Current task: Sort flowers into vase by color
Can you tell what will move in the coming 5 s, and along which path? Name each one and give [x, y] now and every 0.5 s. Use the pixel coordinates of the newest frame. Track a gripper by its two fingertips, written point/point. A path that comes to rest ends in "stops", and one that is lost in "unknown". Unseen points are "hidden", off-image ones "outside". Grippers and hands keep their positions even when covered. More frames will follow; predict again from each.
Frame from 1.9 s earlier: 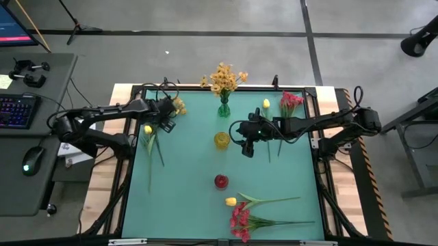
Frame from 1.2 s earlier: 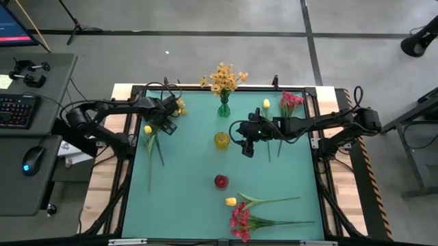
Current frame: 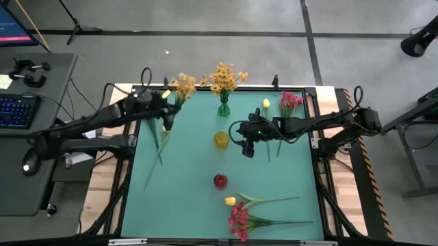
orange daisy bunch: [177, 98] [177, 124] [187, 118] [211, 107] [214, 104] [216, 103] [218, 105] [217, 102] stops
orange daisy bunch: [224, 83] [224, 83] [224, 83] [224, 83] [224, 81] [225, 79] [227, 79] [229, 80] [231, 82] [233, 83] [235, 84]
robot's left gripper: [180, 108]/[180, 109] [190, 129]/[190, 129] [205, 115]/[205, 116] [227, 104]/[227, 104] [225, 96]/[225, 96] [225, 95]/[225, 95] [228, 102]/[228, 102] [228, 103]/[228, 103] [225, 98]/[225, 98] stops
robot's right gripper: [235, 142]/[237, 132] [239, 143]/[241, 134] [240, 129]/[244, 120] [239, 126]/[244, 117] [238, 126]/[243, 117] [238, 126]/[243, 117] [238, 127]/[243, 118] [238, 127]/[242, 118] [237, 128]/[241, 119] [241, 121]/[246, 112] [251, 104]/[251, 103]

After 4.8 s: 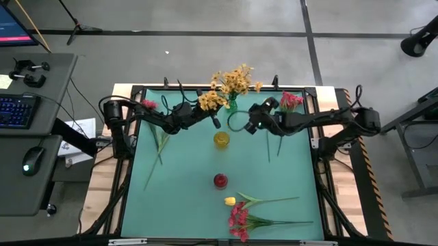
orange daisy bunch: [214, 102] [214, 102] [216, 100] [219, 97] [222, 96] [225, 95] stops
robot's left gripper: [226, 101]/[226, 101] [226, 101]/[226, 101] [226, 101]/[226, 101] [223, 96]/[223, 96] [230, 97]/[230, 97] [231, 99]/[232, 99] [230, 99]/[234, 107] [222, 98]/[226, 109] [199, 103]/[204, 114] [195, 104]/[200, 114] [196, 101]/[202, 111]
robot's right gripper: [251, 111]/[255, 106] [247, 97]/[247, 97] [231, 95]/[231, 95] [228, 98]/[228, 98] [228, 98]/[228, 98] [228, 99]/[228, 99] [227, 99]/[227, 99] [228, 99]/[228, 99] [231, 100]/[231, 100] [253, 104]/[253, 104] [265, 132]/[265, 132]

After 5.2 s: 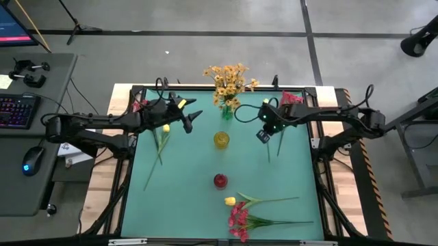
yellow tulip: [267, 124] [267, 124] [268, 124] [268, 123] [251, 135] [236, 138] [227, 139] [225, 151] [222, 156] [220, 161] [218, 162]
robot's left gripper: [196, 100]/[202, 110] [196, 100]/[202, 110] [196, 100]/[202, 110] [194, 97]/[200, 107] [186, 91]/[193, 101] [184, 100]/[188, 112] stops
robot's right gripper: [265, 130]/[265, 130] [265, 123]/[271, 120] [261, 126]/[270, 122] [273, 126]/[274, 125] [272, 136]/[272, 136] [233, 137]/[233, 137] [225, 149]/[225, 149] [223, 157]/[223, 157] [221, 162]/[221, 162] [219, 166]/[219, 166] [222, 175]/[221, 164]

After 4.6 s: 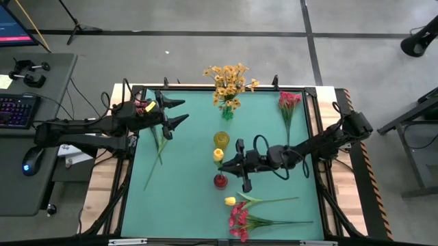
yellow tulip: [256, 201] [256, 201] [256, 201] [256, 201] [256, 203] [257, 203] [257, 203] [257, 202] [255, 199] [261, 172] [261, 167]
pink flower bunch: [258, 222] [258, 222] [258, 222] [258, 222] [258, 222] [258, 222] [258, 222] [258, 222] [258, 222] [254, 202] [251, 188]
robot's right gripper: [219, 167]/[219, 167] [225, 176]/[224, 163] [242, 180]/[243, 169] [255, 209]/[257, 200] [260, 212]/[261, 202] [258, 204]/[257, 193] [259, 207]/[258, 195] [259, 202]/[258, 192] [257, 194]/[256, 191] [264, 167]/[264, 167] [257, 155]/[257, 155]

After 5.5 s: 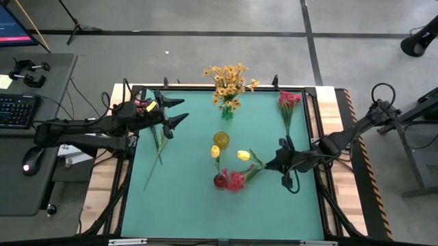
yellow tulip: [262, 163] [261, 154] [245, 169] [234, 171] [231, 167] [223, 161] [221, 160] [225, 159] stops
robot's left gripper: [184, 101]/[188, 113] [184, 101]/[188, 113] [184, 101]/[188, 113] [185, 101]/[188, 113] [185, 101]/[188, 113] [185, 101]/[188, 113] [185, 101]/[188, 113] [189, 103]/[192, 115] [195, 110]/[198, 122] [176, 116]/[184, 124] [160, 136]/[169, 141]
robot's right gripper: [265, 166]/[265, 166] [271, 151]/[271, 151] [241, 169]/[241, 169] [229, 172]/[229, 172] [228, 172]/[228, 172] [222, 168]/[222, 168] [221, 167]/[220, 161] [224, 170]/[222, 154] [240, 154]/[241, 140] [248, 142]/[254, 130] [251, 134]/[259, 123]

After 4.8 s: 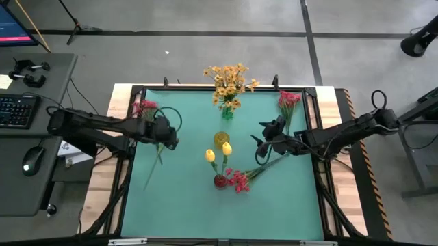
yellow tulip: [159, 150] [159, 150] [159, 150] [163, 146] [170, 129] [184, 142] [180, 189] [188, 190] [202, 175] [208, 172] [208, 170]
robot's left gripper: [160, 132]/[170, 137] [158, 141]/[167, 147] [157, 141]/[166, 147] [164, 146]/[165, 147] [178, 126]/[178, 126] [199, 134]/[199, 134] [170, 210]/[170, 210] [205, 181]/[205, 181] [205, 179]/[205, 179] [212, 176]/[212, 176] [207, 176]/[207, 176]

